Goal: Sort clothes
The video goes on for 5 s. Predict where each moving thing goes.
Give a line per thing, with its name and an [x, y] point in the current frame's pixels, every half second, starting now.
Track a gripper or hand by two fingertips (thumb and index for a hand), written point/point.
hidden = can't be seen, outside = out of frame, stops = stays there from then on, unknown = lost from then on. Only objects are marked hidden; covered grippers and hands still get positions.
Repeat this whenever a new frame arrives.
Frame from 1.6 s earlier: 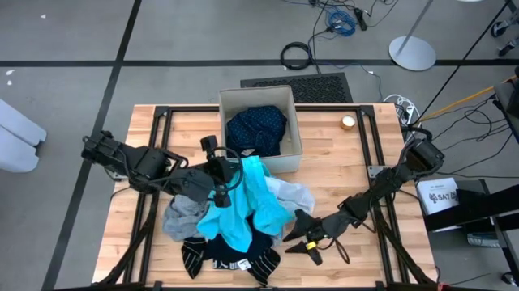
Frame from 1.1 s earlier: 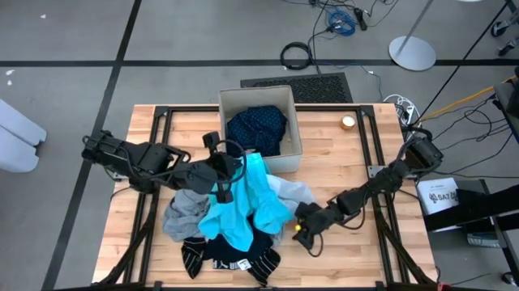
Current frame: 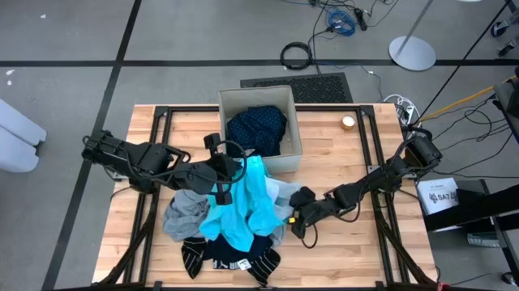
turquoise and white shirt: [246, 203] [246, 203] [247, 204] [253, 204] [259, 205] [268, 194] [281, 165] [295, 137] [294, 120] [283, 111] [278, 97]
robot's left gripper: [245, 164]/[245, 164] [245, 164]/[245, 164] [239, 165]/[239, 166] [237, 176]/[237, 177] [246, 195]/[246, 201] [245, 194]/[246, 208] [244, 179]/[249, 192] [246, 173]/[252, 186] stops
robot's right gripper: [282, 220]/[285, 210] [274, 207]/[276, 203] [279, 217]/[279, 217] [296, 211]/[296, 211] [301, 198]/[301, 198] [324, 166]/[324, 166] [344, 124]/[344, 124] [336, 74]/[336, 74] [287, 50]/[287, 50] [272, 30]/[272, 30] [287, 15]/[287, 15]

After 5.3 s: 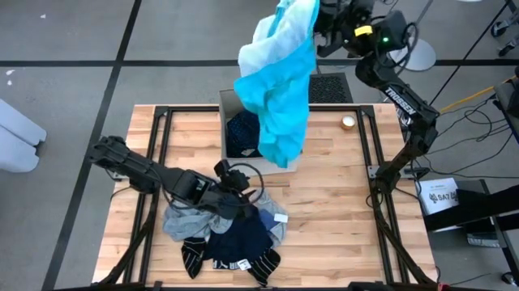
turquoise and white shirt: [281, 85] [264, 101] [262, 110] [261, 119] [260, 129] [261, 130] [261, 132] [262, 133] [263, 134] [264, 134] [262, 129]
hand on the left: outside outside outside outside outside outside outside outside outside [406, 95]/[399, 97] [406, 110]/[399, 114]
robot's left gripper: [250, 178]/[256, 190] [252, 190]/[256, 202] [242, 188]/[246, 201] [232, 178]/[236, 191] [229, 177]/[233, 190] [226, 176]/[230, 189] [220, 169]/[224, 182] [219, 150]/[223, 163] [230, 145]/[232, 159] [240, 172]/[240, 185] [236, 157]/[238, 168]
robot's right gripper: outside [251, 39]/[251, 39] [249, 80]/[249, 80] [260, 117]/[260, 117] [289, 149]/[289, 149] [246, 119]/[246, 119] [254, 131]/[254, 131] [261, 142]/[262, 139] [261, 138]/[261, 128] [282, 141]/[282, 130] [285, 179]/[282, 167]

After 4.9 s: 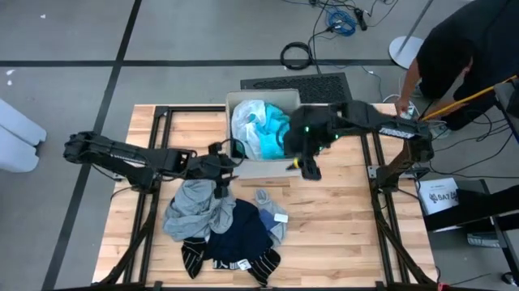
grey garment: [197, 210] [197, 210] [197, 210] [197, 210] [197, 210] [199, 209] [236, 204] [241, 205] [241, 205] [242, 205] [248, 204]
white power strip: [406, 113] [409, 112] [410, 109] [410, 108] [410, 107] [412, 107] [413, 106] [420, 99] [442, 78] hidden hidden
hand on the left: [406, 111]/[399, 115] [407, 109]/[400, 113] [406, 107]/[400, 111] [408, 107]/[402, 112] [408, 107]/[401, 112] [409, 108]/[401, 113] [408, 108]/[401, 112] [416, 95]/[409, 100] [439, 73]/[434, 77] [457, 64]/[452, 68] [470, 59]/[465, 65]
hand on the right: [418, 116]/[416, 123] [415, 117]/[414, 124] [416, 116]/[414, 123] [417, 116]/[415, 122] [418, 116]/[416, 122] [420, 115]/[418, 121] [422, 116]/[420, 122] [423, 117]/[422, 124] [424, 118]/[424, 125] [430, 116]/[430, 124] [444, 105]/[443, 114]
robot's left gripper: [237, 163]/[238, 175] [238, 161]/[240, 173] [235, 192]/[235, 204] [220, 192]/[224, 202] [217, 194]/[220, 203] [223, 192]/[223, 192] [237, 185]/[237, 185] [238, 188]/[239, 188] [238, 187]/[238, 188] [240, 187]/[240, 188] [237, 189]/[238, 196]
robot's right gripper: [287, 169]/[285, 157] [288, 211]/[284, 200] [281, 228]/[277, 216] [281, 228]/[278, 216] [281, 228]/[278, 216] [281, 228]/[278, 216] [281, 228]/[277, 217] [268, 225]/[265, 212] [253, 213]/[255, 200] [247, 209]/[248, 200] [267, 193]/[267, 193]

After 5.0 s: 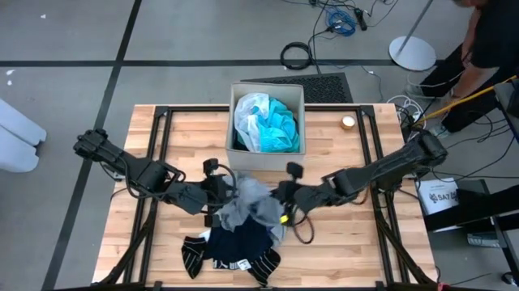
grey garment: [248, 204] [266, 200] [272, 200] [272, 200] [272, 200] [287, 206] [306, 203] [343, 197] [350, 193] [342, 192] [339, 196]
white power strip: hidden [483, 60] [475, 53] [473, 45] [484, 33] [504, 13] [513, 20] hidden hidden hidden hidden
hand on the left: [470, 59]/[465, 65] [478, 53]/[470, 59] [472, 49]/[465, 53] [474, 38]/[465, 42] [485, 24]/[476, 28] [500, 9]/[493, 14] [508, 15]/[502, 21] outside outside outside outside
hand on the right: [444, 105]/[443, 114] [482, 80]/[479, 88] [481, 65]/[480, 74] [482, 52]/[482, 60] [492, 41]/[492, 49] [509, 29]/[509, 37] outside outside outside outside outside
robot's left gripper: [237, 189]/[238, 196] [234, 189]/[235, 203] [242, 207]/[240, 219] [244, 211]/[241, 221] [244, 218]/[244, 218] [240, 207]/[240, 207] [233, 183]/[233, 188] [223, 174]/[224, 185] [253, 199]/[253, 210] [278, 200]/[278, 209] [281, 207]/[280, 216]
robot's right gripper: [267, 193]/[267, 193] [305, 182]/[305, 182] [305, 184]/[305, 184] [305, 184]/[305, 184] [304, 184]/[304, 184] [316, 182]/[316, 182] [357, 172]/[357, 172] [410, 161]/[410, 161] [405, 147]/[405, 147] [398, 152]/[398, 152] [391, 156]/[391, 156]

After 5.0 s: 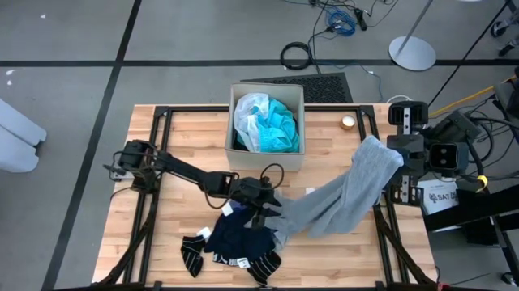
grey garment: [339, 196] [339, 196] [348, 193] [357, 190] [372, 176] [359, 124] [297, 88] [283, 84] [283, 86] [281, 89] [273, 92]
robot's left gripper: [281, 207]/[280, 216] [289, 213]/[288, 222] [294, 214]/[294, 215] [295, 212]/[295, 213] [287, 186]/[287, 186] [271, 101]/[271, 101] [244, 47]/[244, 47] [256, 80]/[256, 80] [257, 116]/[257, 116] [235, 107]/[238, 116] [214, 101]/[216, 112]
robot's right gripper: [391, 156]/[391, 156] [391, 156]/[391, 156] [389, 158]/[389, 158] [393, 157]/[393, 157] [462, 118]/[462, 118] [462, 41]/[462, 41] outside outside outside outside [263, 1]/[263, 1]

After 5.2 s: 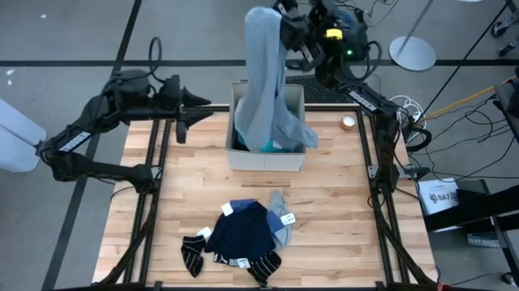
grey garment: [270, 93] [263, 107] [262, 117] [264, 123] [264, 126] [265, 129] stops
robot's left gripper: [212, 103]/[214, 113] [224, 107]/[225, 117] [224, 108]/[226, 119] [224, 108]/[226, 118] [224, 109]/[226, 119] [223, 111]/[224, 121] [223, 111]/[224, 121] [225, 112]/[226, 122] [235, 120]/[236, 130] [234, 152]/[233, 163] [232, 166]/[232, 179]
robot's right gripper: [273, 13]/[273, 13] [244, 31]/[244, 31] [272, 51]/[272, 51] [272, 99]/[272, 99] [274, 105]/[274, 105] [269, 124]/[269, 124] [270, 131]/[270, 131] [272, 122]/[273, 120] [278, 116]/[282, 105] [292, 120]/[297, 105] [313, 151]/[312, 132]

